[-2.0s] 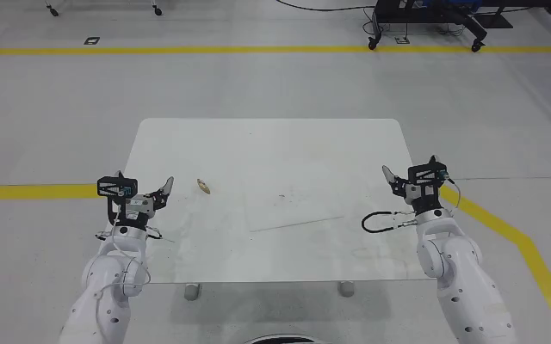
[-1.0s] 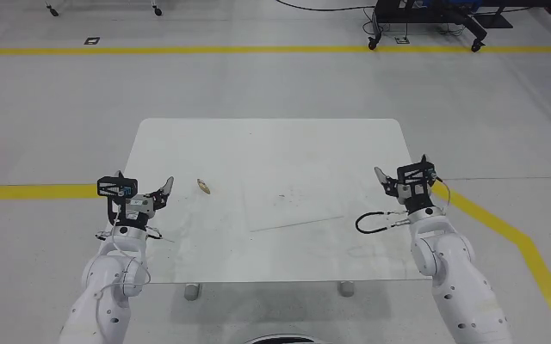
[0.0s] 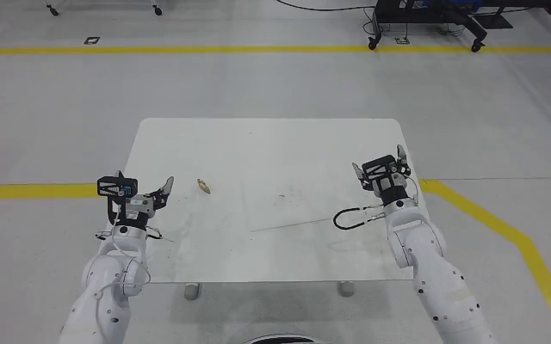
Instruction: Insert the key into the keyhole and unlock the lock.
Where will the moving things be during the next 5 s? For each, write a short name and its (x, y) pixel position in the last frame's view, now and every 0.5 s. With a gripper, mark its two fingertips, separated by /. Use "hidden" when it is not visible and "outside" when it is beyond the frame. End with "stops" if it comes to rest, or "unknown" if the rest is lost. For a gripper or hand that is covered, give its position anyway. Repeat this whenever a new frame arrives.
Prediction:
small silver key: (282, 196) (282, 196) hidden hidden hidden (307, 157) (315, 157) (309, 159) (287, 154) (275, 154) (270, 154)
robot's left gripper: (120, 174)/(177, 179) (120, 174)/(177, 179) (120, 174)/(177, 179) (120, 174)/(177, 179) (120, 174)/(177, 179) (120, 174)/(177, 179) (120, 174)/(177, 179) (145, 165)/(188, 167) (228, 161)/(238, 157) (257, 158)/(268, 154) (266, 155)/(271, 154)
robot's right gripper: (350, 166)/(402, 147) (286, 192)/(312, 152) (273, 215)/(284, 174) (275, 201)/(278, 191) (276, 193)/(276, 192) (295, 159)/(296, 159) (325, 152)/(325, 152) (311, 155)/(311, 154) (290, 148)/(290, 148) (277, 149)/(277, 149) (272, 150)/(272, 150)

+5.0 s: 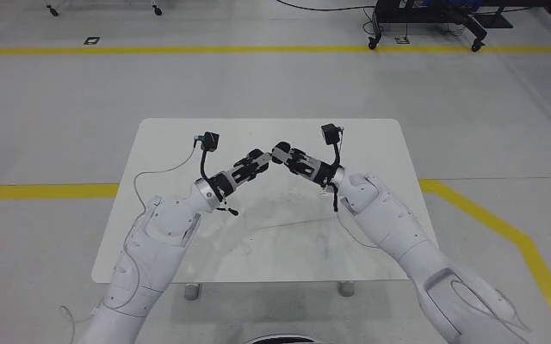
small silver key: (270, 154) (269, 154) (268, 155) (267, 156) (270, 165) (270, 166) (274, 164) (280, 159) (287, 154) stops
robot's left gripper: (266, 155)/(271, 154) (266, 154)/(267, 153) (264, 151)/(264, 151) (259, 152)/(259, 152) (265, 164)/(265, 164) (265, 164)/(265, 164) (264, 163)/(265, 163) (200, 150)/(226, 161) (174, 191)/(215, 203) (173, 193)/(212, 184) (187, 188)/(209, 182)
robot's right gripper: (272, 150)/(272, 150) (271, 149)/(271, 149) (270, 149)/(270, 148) (273, 159)/(272, 154) (274, 171)/(272, 167) (274, 167)/(273, 166) (274, 167)/(274, 167) (290, 155)/(290, 155) stops

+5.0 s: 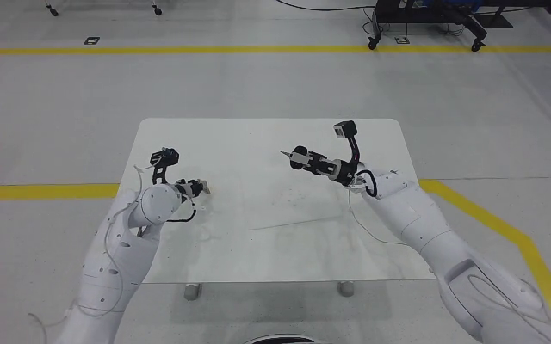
brass padlock: (204, 187) (209, 184) (213, 182) (218, 180) (218, 183) (222, 186) (224, 186) (226, 185) (226, 186) (224, 183) (225, 181)
robot's left gripper: (187, 188)/(209, 182) (196, 182)/(208, 179) (204, 181)/(204, 181) (215, 171)/(215, 171) (223, 177)/(224, 177) (225, 176)/(226, 176) (226, 179)/(227, 180) (223, 183)/(230, 187) (221, 178)/(232, 186) (223, 178)/(223, 179) (225, 173)/(226, 173)

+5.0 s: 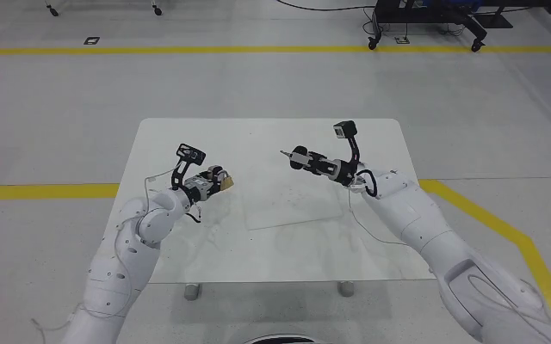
small silver key: (287, 154) (282, 147) (280, 143) (288, 140) (301, 141) (301, 150) (301, 158) (302, 165) (302, 169) (301, 171) (299, 174)
brass padlock: (225, 181) (239, 176) (245, 174) (254, 168) (267, 162) (273, 161) (278, 161) (282, 160) (282, 161) (284, 165) (286, 168)
robot's left gripper: (225, 173)/(226, 173) (242, 168)/(242, 168) (251, 163)/(251, 163) (262, 166)/(262, 166) (272, 157)/(272, 157) (269, 155)/(269, 155) (280, 160)/(281, 160) (285, 159)/(285, 158) (285, 159)/(285, 158) (287, 163)/(287, 162) (289, 167)/(289, 167)
robot's right gripper: (290, 155)/(290, 155) (287, 148)/(287, 148) (283, 145)/(283, 145) (287, 144)/(287, 144) (304, 140)/(304, 140) (304, 142)/(304, 142) (301, 164)/(301, 163) (304, 166)/(304, 165) (307, 171)/(307, 170) (304, 175)/(304, 175) (300, 178)/(300, 177)

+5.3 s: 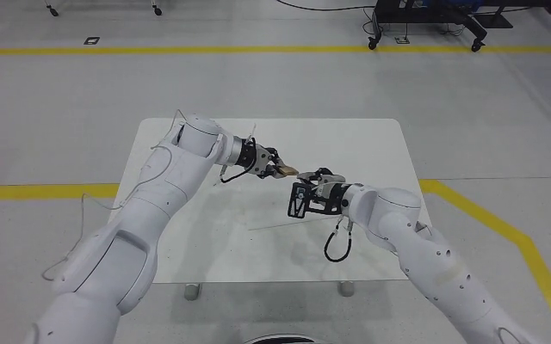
small silver key: (298, 175) (297, 176) (295, 177) (293, 178) (292, 178) (291, 177) (293, 172) (295, 169) (294, 175) (293, 175) (292, 161)
brass padlock: (287, 170) (287, 171) (287, 171) (287, 172) (286, 172) (285, 171) (286, 164) (288, 160) (288, 166) (287, 165) (284, 154)
robot's left gripper: (289, 168)/(289, 168) (289, 169)/(289, 168) (289, 170)/(289, 170) (289, 171)/(290, 170) (291, 172)/(292, 171) (288, 170)/(288, 170) (286, 158)/(286, 158) (290, 156)/(290, 156) (291, 164)/(291, 164) (287, 159)/(287, 159) (283, 149)/(283, 149)
robot's right gripper: (301, 178)/(301, 177) (299, 179)/(299, 178) (300, 179)/(300, 178) (297, 180)/(297, 179) (296, 180)/(296, 180) (293, 190)/(299, 161) (304, 188)/(304, 188) (301, 191)/(301, 191) (299, 189)/(299, 188) (300, 183)/(300, 182) (301, 195)/(322, 146)

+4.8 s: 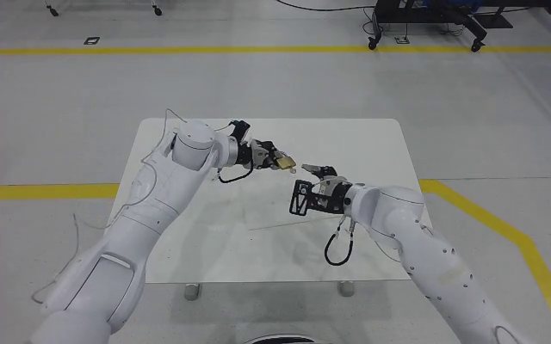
small silver key: (292, 169) (292, 148) (292, 151) (293, 155) (293, 152) (291, 152) (288, 153) (286, 155) (288, 159) (290, 156) (294, 152)
brass padlock: (284, 161) (283, 143) (283, 144) (285, 148) (284, 145) (281, 146) (279, 147) (278, 149) (282, 151) (283, 149) (283, 147)
robot's left gripper: (285, 156)/(286, 156) (282, 137)/(282, 137) (283, 139)/(283, 138) (287, 144)/(287, 143) (284, 139)/(284, 139) (283, 138)/(283, 138) (279, 136)/(279, 136) (278, 144)/(278, 143) (282, 147)/(282, 146) stops
robot's right gripper: (300, 199)/(309, 163) (293, 191)/(316, 144) (287, 168)/(299, 145) (291, 160)/(292, 157) (293, 153)/(293, 152) (295, 151)/(296, 150) (285, 177)/(313, 133) (291, 172)/(297, 138) (289, 159)/(289, 158) (290, 155)/(290, 154) (292, 154)/(292, 153)

